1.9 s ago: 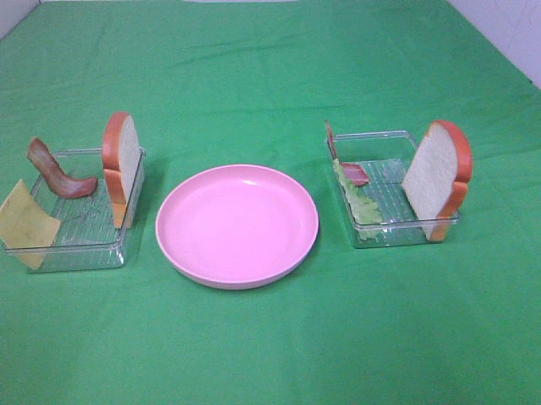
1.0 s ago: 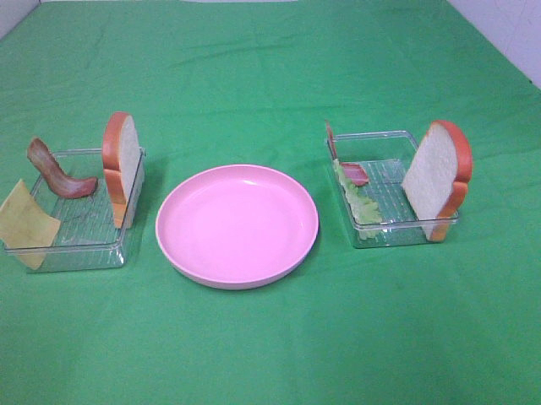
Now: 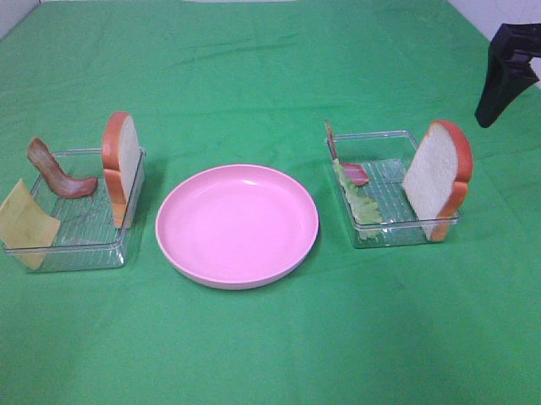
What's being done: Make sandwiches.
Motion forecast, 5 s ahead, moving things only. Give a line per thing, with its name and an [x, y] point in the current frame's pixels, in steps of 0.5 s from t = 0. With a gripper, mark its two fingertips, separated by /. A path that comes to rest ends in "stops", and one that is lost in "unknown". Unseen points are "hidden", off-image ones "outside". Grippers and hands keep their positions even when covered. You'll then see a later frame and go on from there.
white bread slice: [437, 178] [437, 178] [437, 178] [437, 178] [437, 178] [438, 178] [435, 176] [454, 128] [421, 58] [302, 109] [231, 165]
right gripper: [483, 126]/[539, 139] [445, 118]/[525, 130] [413, 148]/[486, 159] [410, 158]/[482, 170] [413, 170]/[476, 179] [431, 176]/[465, 173] [434, 173]/[463, 167] [453, 124]/[483, 116] [425, 47]/[460, 45] [304, 103]/[336, 101] [230, 161]/[259, 157]

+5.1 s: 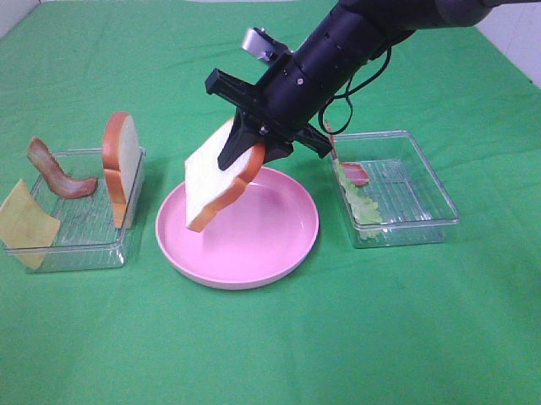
white bread slice: [223, 172] [222, 193] [231, 197] [237, 200] [245, 215] [247, 219] stops
right gripper: [222, 168]/[250, 165] [222, 189]/[249, 185] [212, 185]/[260, 192] [218, 177]/[275, 187] [231, 148]/[285, 159] [280, 113]/[340, 117] [319, 154]/[380, 150] [318, 194]/[375, 188] [320, 202]/[372, 196] [329, 201]/[363, 196] [337, 194]/[346, 192]

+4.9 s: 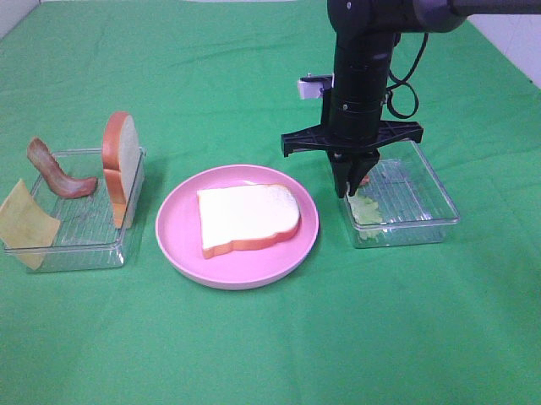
green lettuce leaf: [360, 202] [318, 178] [276, 154] [230, 132] [194, 174] [189, 198] [215, 208] [228, 217] [240, 224] stops
right gripper: [341, 197]/[351, 196] [307, 171]/[315, 171] [272, 144]/[279, 146] [232, 119]/[238, 122] [196, 156]/[201, 160] [188, 181]/[193, 185] [216, 198]/[222, 200] [224, 206]/[259, 208] [235, 203]/[299, 202] [275, 154]/[348, 146] [293, 103]/[366, 98]

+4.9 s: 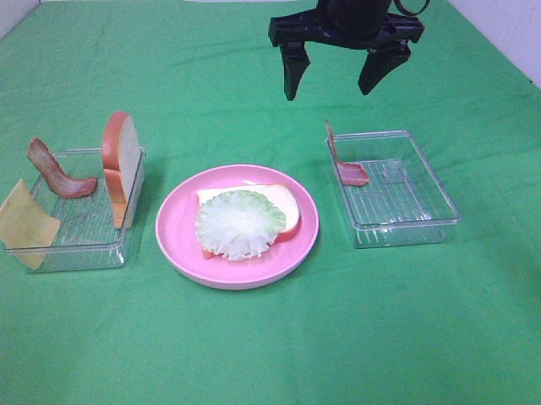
pink bacon strip: [344, 164] [344, 164] [344, 164] [344, 164] [344, 164] [344, 164] [347, 162] [348, 133] [311, 116] [207, 161] [166, 207]
right gripper: [290, 100]/[364, 94] [310, 124]/[378, 125] [302, 131]/[365, 133] [301, 143]/[359, 144] [308, 143]/[352, 144] [321, 143]/[342, 144] [335, 142]/[341, 141] [343, 111]/[348, 110] [313, 89]/[319, 89] [213, 130]/[220, 131] [150, 181]/[157, 183]

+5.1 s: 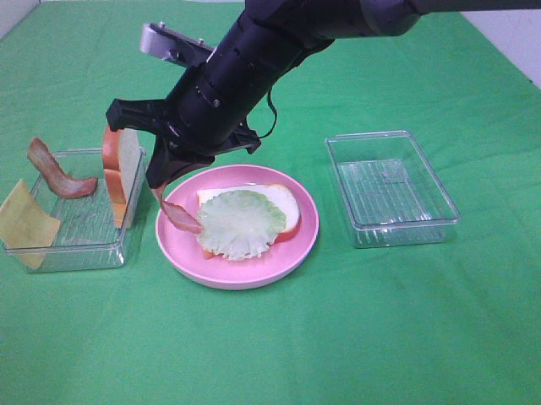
pink bacon strip: [173, 210] [189, 216] [219, 211] [231, 214] stops
right gripper: [151, 186]/[158, 187] [199, 193]/[205, 194] [240, 187]/[245, 187] [226, 201]/[275, 175] [280, 169]/[346, 146] [352, 124]/[428, 113] [430, 108]/[512, 107] [487, 145]/[539, 147] outside outside outside

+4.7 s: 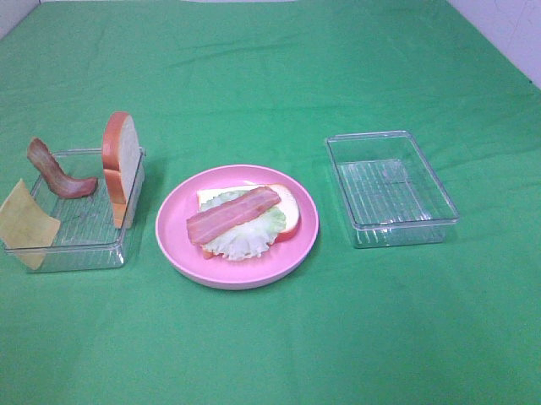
left gripper: outside outside outside outside outside outside outside outside [2, 159]/[59, 158] [8, 161]/[57, 159] [15, 162]/[55, 161]

